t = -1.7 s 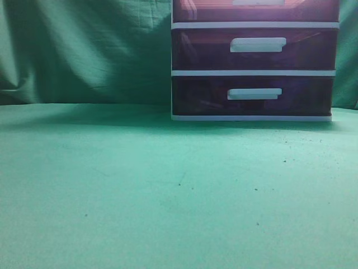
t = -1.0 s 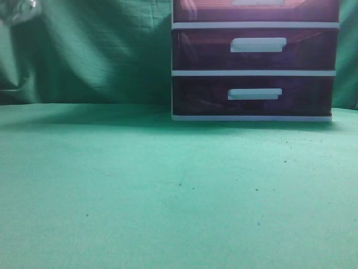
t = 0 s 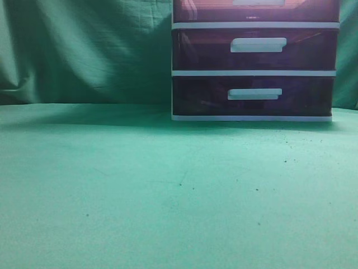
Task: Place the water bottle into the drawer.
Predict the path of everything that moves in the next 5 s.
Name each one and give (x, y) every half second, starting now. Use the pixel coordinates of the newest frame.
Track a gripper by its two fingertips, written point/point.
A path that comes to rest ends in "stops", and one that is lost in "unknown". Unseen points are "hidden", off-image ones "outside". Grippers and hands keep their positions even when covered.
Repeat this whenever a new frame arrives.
translucent purple drawer: (256, 10) (256, 10) (256, 10) (256, 10) (256, 10) (256, 10) (256, 10) (258, 10) (263, 9) stops
black robot gripper: outside outside outside outside (274, 3)/(314, 4) (268, 14)/(304, 17) (262, 13)/(294, 25) (273, 2)/(302, 17) (291, 0)/(315, 11) outside outside

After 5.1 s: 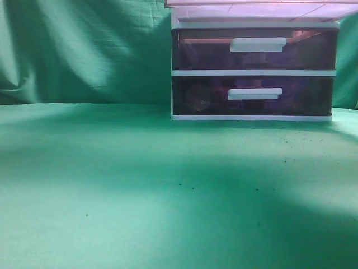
clear plastic water bottle: hidden hidden hidden (277, 4) (264, 5) (227, 6) (290, 6) (291, 5) hidden hidden hidden

